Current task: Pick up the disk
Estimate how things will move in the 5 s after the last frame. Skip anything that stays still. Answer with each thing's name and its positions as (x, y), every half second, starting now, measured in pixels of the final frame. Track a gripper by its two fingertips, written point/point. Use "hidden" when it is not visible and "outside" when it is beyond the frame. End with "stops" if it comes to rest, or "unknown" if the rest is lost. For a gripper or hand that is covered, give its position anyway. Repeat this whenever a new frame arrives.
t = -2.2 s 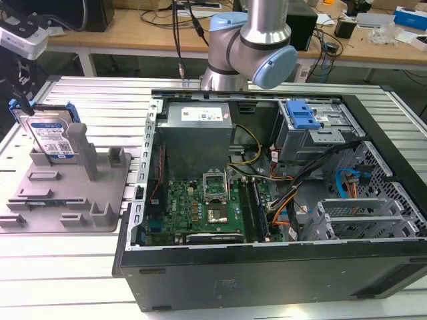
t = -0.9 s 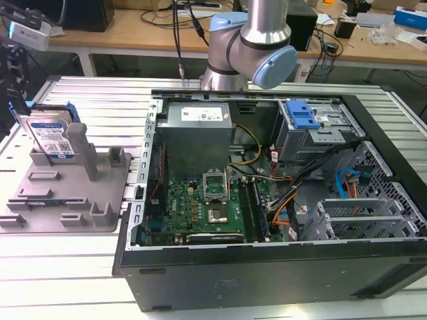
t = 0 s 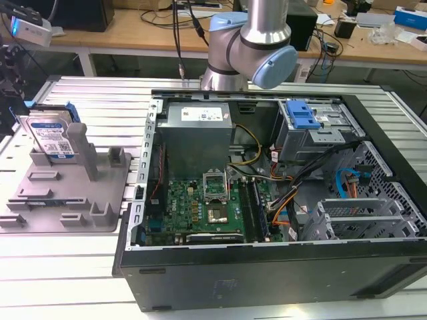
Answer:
black two-finger gripper: (25, 113)/(8, 127) (27, 110)/(10, 123) (28, 106)/(11, 119) (26, 104)/(11, 116) (25, 102)/(12, 113) (24, 100)/(12, 110) (23, 98)/(13, 107) (24, 99)/(14, 108) (27, 101)/(17, 111) (30, 102)/(20, 113) (32, 104)/(22, 114)

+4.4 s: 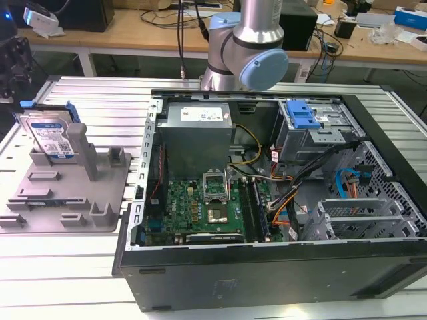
black two-finger gripper: (30, 102)/(20, 113) (32, 103)/(22, 114) (34, 105)/(24, 116) (35, 106)/(24, 118) (35, 108)/(25, 119) (36, 109)/(26, 120) (36, 110)/(27, 122) (37, 112)/(28, 123) (37, 114)/(28, 125) stops

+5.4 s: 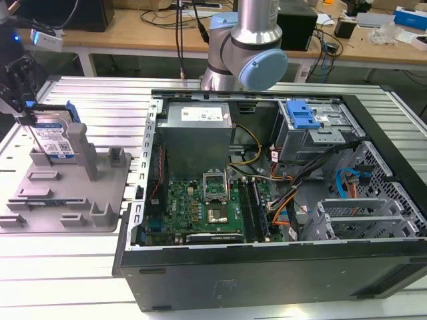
hard disk in blue caddy: (52, 134) (52, 134) (52, 134) (52, 134) (52, 134) (52, 134) (52, 134) (51, 133) (50, 131) (49, 128) (47, 126)
black two-finger gripper: (35, 118)/(31, 125) (35, 118)/(31, 125) (35, 119)/(31, 126) (35, 119)/(31, 127) (35, 119)/(32, 126) (35, 119)/(32, 126) (35, 119)/(32, 126) (34, 118)/(31, 125) (32, 116)/(30, 122) (31, 113)/(28, 120) (29, 111)/(27, 117)

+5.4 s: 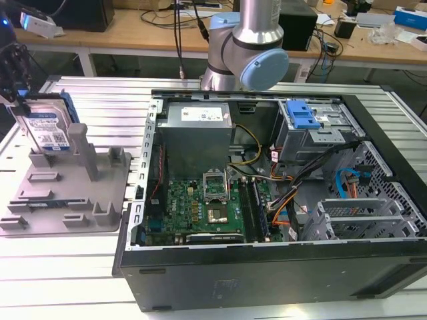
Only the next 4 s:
hard disk in blue caddy: (46, 124) (42, 115) (38, 106) (32, 94) (26, 81) (19, 66) (12, 50) (8, 39) (8, 39)
black two-finger gripper: (28, 109)/(25, 115) (22, 99)/(20, 106) (16, 89)/(14, 96) (9, 75)/(6, 82) (3, 64)/(0, 71) outside outside outside outside

